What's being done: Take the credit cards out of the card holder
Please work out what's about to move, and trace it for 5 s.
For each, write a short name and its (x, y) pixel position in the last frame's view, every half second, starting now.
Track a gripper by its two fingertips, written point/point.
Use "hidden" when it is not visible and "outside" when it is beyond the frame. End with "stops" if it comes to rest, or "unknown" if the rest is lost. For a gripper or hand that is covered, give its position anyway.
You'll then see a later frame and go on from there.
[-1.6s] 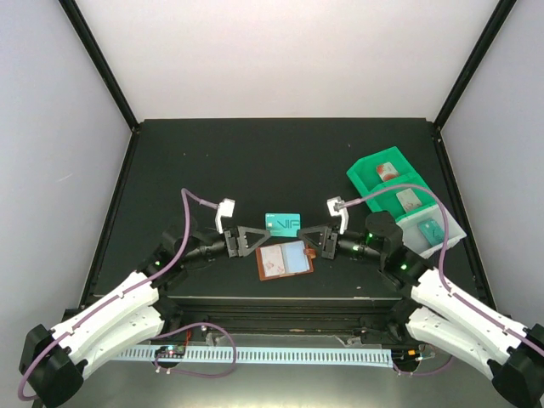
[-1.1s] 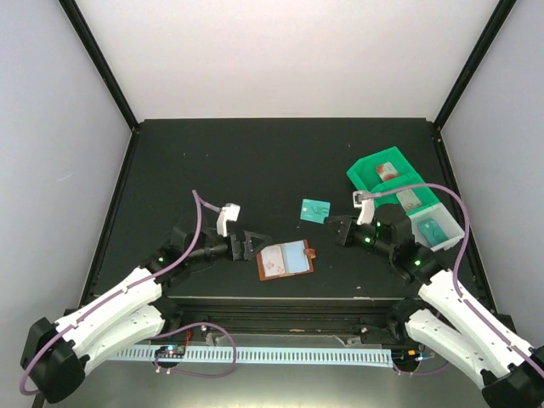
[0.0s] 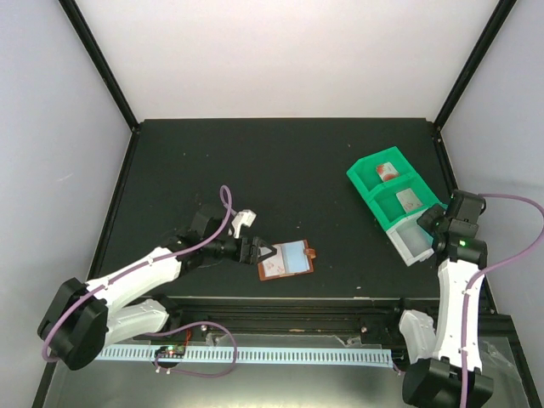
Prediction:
left gripper: (277, 250)/(276, 252) (276, 249)/(276, 252) (276, 248)/(275, 252) (274, 248)/(274, 252) (273, 248)/(273, 251) (271, 246)/(271, 250) (269, 247)/(268, 250) (266, 249)/(265, 252) (266, 251)/(265, 254) (268, 254)/(268, 257) (270, 256)/(270, 258)
right gripper: (417, 220)/(419, 223) (419, 221)/(421, 223) (421, 222)/(423, 224) (423, 223)/(424, 226) (426, 223)/(428, 228) (427, 218)/(430, 225) (403, 217)/(407, 224) (362, 223)/(365, 228) (333, 232)/(336, 237) (314, 244)/(315, 248) (298, 254)/(298, 258)

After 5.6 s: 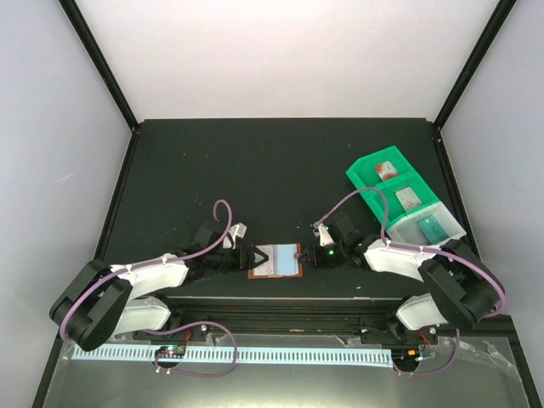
right gripper: (298, 254)/(298, 258) (298, 255)/(298, 258) (298, 256)/(298, 259) (298, 256)/(298, 260) (297, 255)/(297, 258) (291, 253)/(291, 256) (280, 252)/(280, 254) (282, 256)/(282, 259) stops

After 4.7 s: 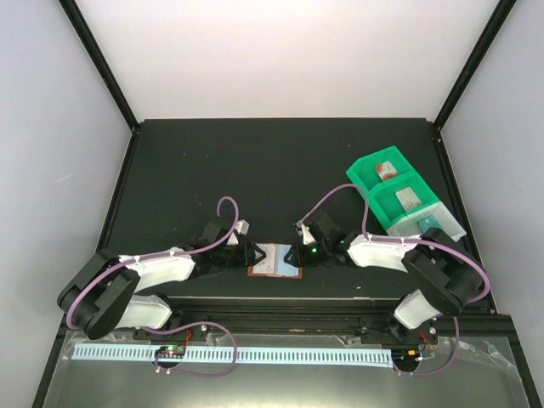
pale pink floral card: (264, 258) (264, 258) (264, 258) (264, 258) (265, 258) (265, 258) (268, 258) (275, 258) (282, 258) (290, 259) (290, 259)
left gripper: (266, 253)/(266, 257) (266, 253)/(266, 257) (269, 253)/(269, 256) (270, 253)/(270, 256) (268, 255)/(268, 258) (269, 255)/(269, 258) (273, 255)/(273, 257) (279, 251)/(279, 254) (289, 252)/(288, 254) (295, 250)/(294, 253) (286, 252)/(282, 256)
right gripper: (284, 258)/(284, 261) (284, 258)/(284, 261) (284, 258)/(284, 261) (284, 258)/(284, 261) (284, 258)/(284, 261) (284, 258)/(284, 261) (284, 258)/(284, 261) (285, 258)/(285, 261) (289, 257)/(289, 259) (299, 249)/(301, 252) (297, 250)/(297, 253)

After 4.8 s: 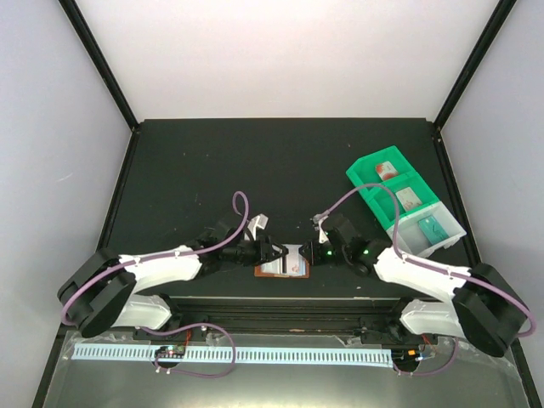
pale pink floral card: (291, 259) (290, 259) (290, 259) (290, 258) (279, 258) (267, 244) (259, 236) stops
left gripper: (288, 249)/(283, 254) (281, 257)/(281, 260) (283, 258)/(280, 262) (285, 257)/(280, 259) (274, 256)/(272, 259) (262, 244)/(261, 247) (253, 237)/(253, 239) stops
right gripper: (298, 249)/(299, 252) (293, 252)/(293, 255) (293, 253)/(294, 256) (294, 253)/(294, 256) (295, 253)/(295, 255) (291, 244)/(292, 247) (280, 249)/(283, 253) (266, 246)/(269, 255) (259, 241)/(261, 253) (258, 243)/(260, 249) (259, 245)/(260, 248)

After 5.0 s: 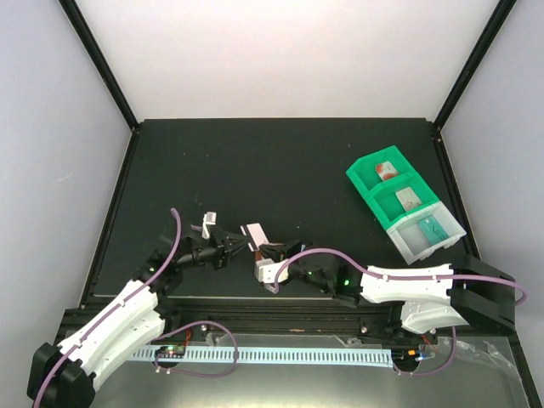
pale pink floral card: (255, 237) (259, 238) (263, 230) (270, 226) (290, 211) (329, 195) (370, 186) (400, 194) (408, 199) stops
left gripper: (249, 238)/(249, 241) (250, 229)/(249, 243) (248, 224)/(246, 231) (247, 225)/(247, 230) (255, 229)/(251, 236) (260, 230)/(255, 236) (261, 231)/(257, 237) stops
right gripper: (259, 246)/(260, 248) (261, 242)/(262, 246) (269, 234)/(269, 237) (278, 228)/(278, 231) (298, 211)/(298, 214) (338, 196)/(337, 200) (377, 188)/(376, 192) (395, 199)/(396, 201) (400, 196)/(402, 198) (400, 189)/(401, 192) (403, 184)/(405, 189)

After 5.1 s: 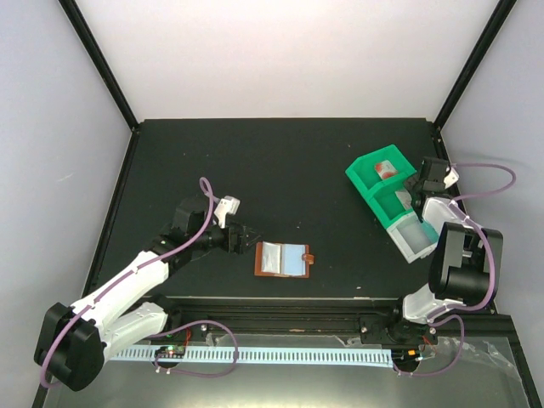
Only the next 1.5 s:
left gripper: (263, 235)/(258, 240) (258, 231)/(255, 236) (252, 222)/(249, 228) (244, 206)/(240, 215)
right gripper: (404, 183)/(406, 189) (397, 179)/(401, 184) (381, 177)/(385, 184) (350, 178)/(354, 190)

